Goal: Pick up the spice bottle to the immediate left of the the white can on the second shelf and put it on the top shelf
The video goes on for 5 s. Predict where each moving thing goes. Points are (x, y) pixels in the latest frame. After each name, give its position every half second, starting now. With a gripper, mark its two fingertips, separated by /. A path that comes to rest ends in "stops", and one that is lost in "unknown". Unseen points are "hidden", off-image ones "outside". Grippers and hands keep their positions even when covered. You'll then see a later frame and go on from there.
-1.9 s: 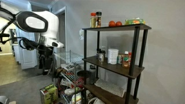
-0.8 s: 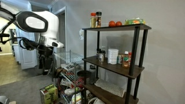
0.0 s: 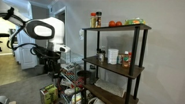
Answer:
gripper: (54, 78)/(50, 72) (69, 80)/(63, 74) (72, 81)/(66, 74) (74, 79)/(68, 73) (79, 76)/(72, 71) (83, 74)/(75, 69) (85, 72)/(77, 68) (86, 70)/(79, 66) (87, 68)/(80, 65) stops

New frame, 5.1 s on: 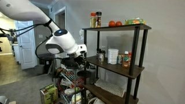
gripper: (88, 68)/(81, 65) (91, 59)/(84, 56) (95, 52)/(88, 49) (97, 57)/(90, 54) (97, 62)/(90, 60) (101, 59)/(94, 57) (101, 59)/(93, 57) (109, 56)/(101, 54) (110, 53)/(102, 53) (107, 54)/(100, 53) (105, 52)/(98, 52)

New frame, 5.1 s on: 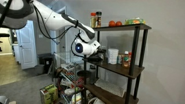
clear spice bottle with black cap: (101, 56) (101, 56) (101, 56) (102, 56) (102, 56) (103, 54) (102, 54) (100, 55) (98, 55) (97, 49) (97, 43)
gripper: (105, 52)/(98, 52) (106, 52)/(99, 52) (105, 52)/(99, 53) (105, 52)/(99, 52) (105, 52)/(101, 52) (107, 50)/(102, 50) (106, 50)/(101, 50) (103, 52)/(99, 52) (102, 51)/(97, 51) (101, 43)/(96, 44) (100, 38)/(95, 38)

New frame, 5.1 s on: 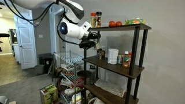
clear spice bottle with black cap: (97, 42) (96, 40) (93, 36) (90, 30) (89, 26) (91, 25) (91, 26) (89, 22) (86, 17) (86, 15) (92, 13)
gripper: (100, 38)/(95, 38) (100, 36)/(95, 36) (96, 31)/(92, 32) (94, 25)/(89, 26) (93, 21)/(88, 24) (94, 20)/(89, 22) (94, 20)/(90, 23) (94, 20)/(90, 23) (88, 12)/(84, 15) (90, 11)/(85, 13) (96, 8)/(91, 11)

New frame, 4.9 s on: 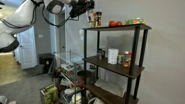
clear spice bottle with black cap: (90, 13) (95, 13) (100, 13) (102, 14) (105, 15) (106, 16) (107, 18) stops
gripper: (94, 8)/(89, 10) (100, 10)/(95, 11) (104, 9)/(99, 11) (107, 10)/(101, 11) (109, 11)/(104, 13) (112, 12)/(106, 13) (113, 14)/(108, 16) (114, 14)/(106, 16) (109, 9)/(101, 11) (108, 7)/(100, 9) (106, 13)/(98, 14)

